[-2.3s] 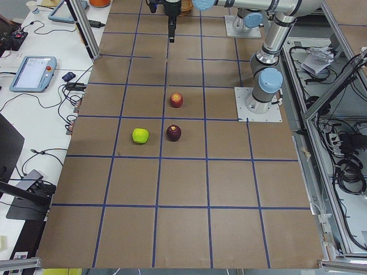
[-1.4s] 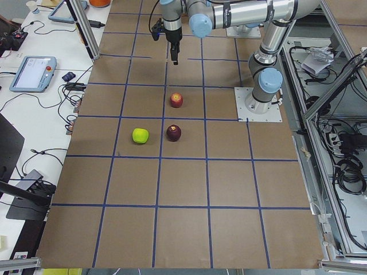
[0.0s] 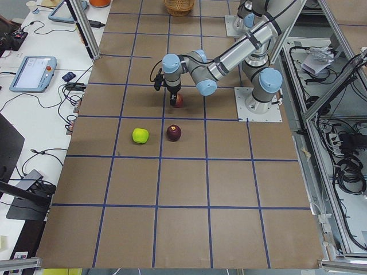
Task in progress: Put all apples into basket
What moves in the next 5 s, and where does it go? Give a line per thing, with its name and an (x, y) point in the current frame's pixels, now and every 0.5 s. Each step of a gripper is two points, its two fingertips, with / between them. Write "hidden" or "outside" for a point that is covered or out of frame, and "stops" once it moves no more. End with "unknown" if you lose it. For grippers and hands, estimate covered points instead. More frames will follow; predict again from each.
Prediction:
red-yellow apple: (177, 100) (176, 103) (175, 103) (175, 103) (173, 91) (168, 70) (164, 56) stops
robot's left gripper: (174, 106)/(176, 93) (172, 109)/(174, 96) (170, 108)/(173, 95) (173, 109)/(175, 96) (173, 108)/(175, 97) (168, 85)/(169, 75) (163, 59)/(163, 50) (163, 59)/(163, 49) (157, 60)/(157, 49) (157, 88)/(159, 76) (172, 127)/(173, 113)
robot's right gripper: outside outside outside outside outside outside outside outside outside (163, 24)/(164, 15) (162, 51)/(163, 42)

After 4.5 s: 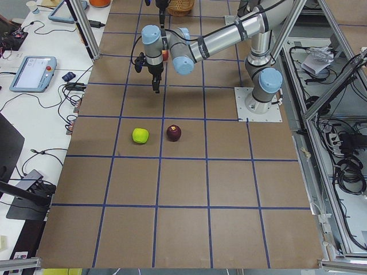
red-yellow apple: (163, 54) (163, 54) (162, 49) (159, 41) (157, 33) hidden hidden hidden hidden hidden hidden
dark red apple: (174, 133) (174, 133) (174, 133) (174, 133) (174, 133) (174, 131) (167, 106) (161, 80) (160, 69) (159, 58) (160, 57)
robot's left gripper: (158, 91)/(159, 79) (174, 129)/(174, 115) (178, 137)/(179, 122) (175, 139)/(175, 124) (173, 141)/(174, 126) (173, 138)/(174, 126) (166, 112)/(167, 101) (157, 74)/(157, 64) (158, 63)/(157, 54) (161, 62)/(159, 54) (160, 59)/(158, 48)
robot's right gripper: (163, 27)/(164, 19) (162, 52)/(163, 43) (161, 59)/(162, 49) (160, 57)/(160, 49) (154, 28)/(155, 21) (159, 1)/outside outside outside outside outside (166, 3)/outside

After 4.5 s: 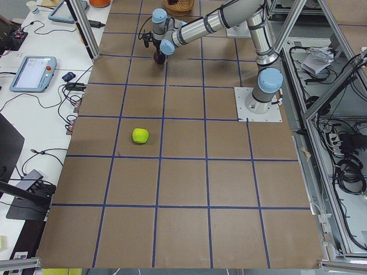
dark red apple: (159, 57) (160, 56) (160, 56) (161, 55) (161, 55) (161, 55) (160, 53) (158, 43) (161, 31) (168, 18) (174, 5)
green apple: (140, 136) (140, 136) (140, 136) (140, 136) (140, 136) (140, 136) (140, 133) (140, 125) (145, 107) (152, 83) (160, 59)
robot's left gripper: (161, 62)/(159, 54) (159, 59)/(157, 48) (152, 81)/(151, 69) (147, 123)/(149, 108) (143, 140)/(145, 124) (142, 144)/(144, 128) (140, 143)/(142, 129) (141, 124)/(143, 112) (152, 87)/(151, 76) (158, 60)/(156, 51) (163, 59)/(161, 51)
robot's right gripper: outside (166, 5)/outside (157, 27)/(160, 19) (155, 46)/(159, 38) (156, 55)/(160, 46) (159, 60)/(162, 52) (159, 59)/(162, 52) (156, 40)/(158, 33) (162, 12)/(163, 5) (173, 2)/outside (175, 3)/outside

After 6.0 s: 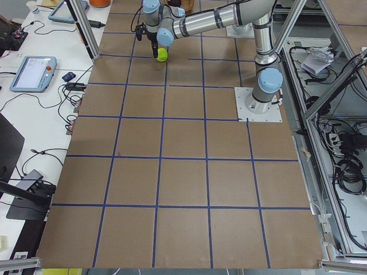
green apple: (161, 54) (161, 54) (161, 54) (161, 54) hidden hidden hidden hidden hidden (182, 5) (182, 5)
robot's left gripper: (155, 58)/(155, 47) (161, 55)/(162, 43) (169, 46)/(170, 35) (167, 44)/(168, 32) stops
robot's right gripper: (166, 7)/outside (158, 27)/(160, 19) (161, 49)/(163, 41) (158, 59)/(160, 51) (159, 61)/(160, 54) (155, 34)/(156, 27) (166, 9)/(166, 2) (171, 7)/(172, 1) (173, 4)/outside outside outside

